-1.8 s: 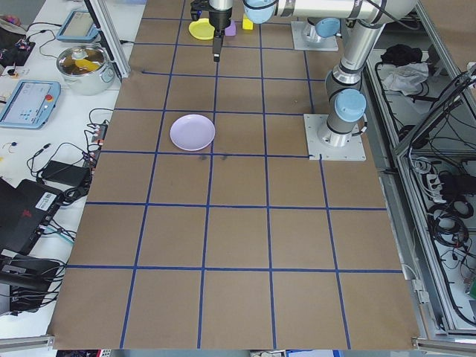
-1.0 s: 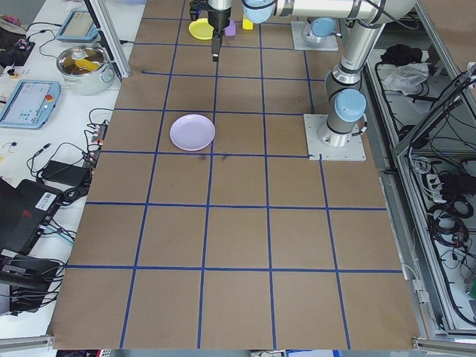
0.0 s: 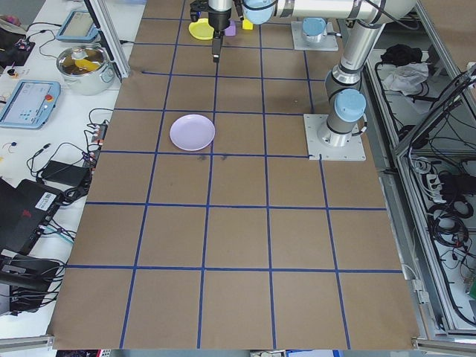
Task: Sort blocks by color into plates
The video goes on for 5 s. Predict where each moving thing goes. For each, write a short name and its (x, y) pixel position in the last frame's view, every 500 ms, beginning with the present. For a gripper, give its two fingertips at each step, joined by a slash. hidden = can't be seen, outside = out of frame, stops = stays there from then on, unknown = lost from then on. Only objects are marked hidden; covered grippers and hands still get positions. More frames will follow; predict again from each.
yellow block: (248, 23) (246, 18) (244, 13) (239, 11) (226, 17) (213, 24) (207, 26) stops
right gripper: (242, 20)/(243, 15) (243, 17)/(243, 12) (244, 13)/(243, 9) (240, 13)/(239, 8) (227, 19)/(225, 14) (213, 24)/(212, 19) (213, 27)/(212, 22) (222, 29)/(221, 23) (232, 30)/(230, 24) (233, 29)/(231, 24) (235, 36)/(233, 32)

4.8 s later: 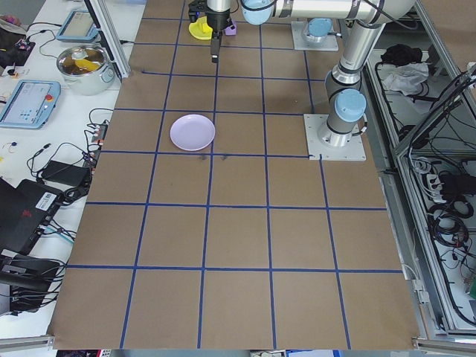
purple block: (230, 28) (235, 46) (240, 65) (243, 79) (241, 84) (241, 86) stops
left gripper: (214, 62)/(215, 56) (215, 62)/(216, 56) (216, 62)/(217, 56) (217, 63)/(217, 57) (218, 67)/(218, 60) (219, 68)/(219, 61) (220, 67)/(220, 60) (221, 66)/(221, 60) (229, 73)/(229, 65) (236, 79)/(236, 72) (239, 84)/(239, 77)
right gripper: (234, 29)/(231, 25) (238, 48)/(236, 43) (243, 66)/(241, 61) (246, 81)/(243, 75) (244, 86)/(242, 80) (239, 80)/(237, 73) (232, 64)/(231, 57) (225, 48)/(224, 42) (228, 48)/(228, 41) (233, 49)/(232, 43) (233, 49)/(232, 43)

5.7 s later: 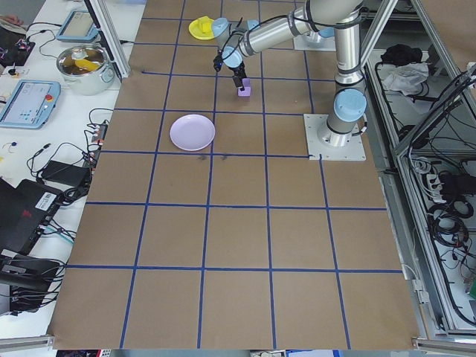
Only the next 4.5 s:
purple block: (244, 87) (244, 86) (235, 91) (215, 102) (196, 113) (187, 125) (185, 130) stops
left gripper: (242, 91)/(242, 83) (244, 89)/(244, 82) (235, 94)/(235, 87) (215, 105)/(216, 98) (195, 116)/(197, 109) (185, 125)/(188, 117) (181, 121)/(185, 113) (187, 95)/(188, 87) (198, 69)/(199, 62) (207, 52)/(208, 45)

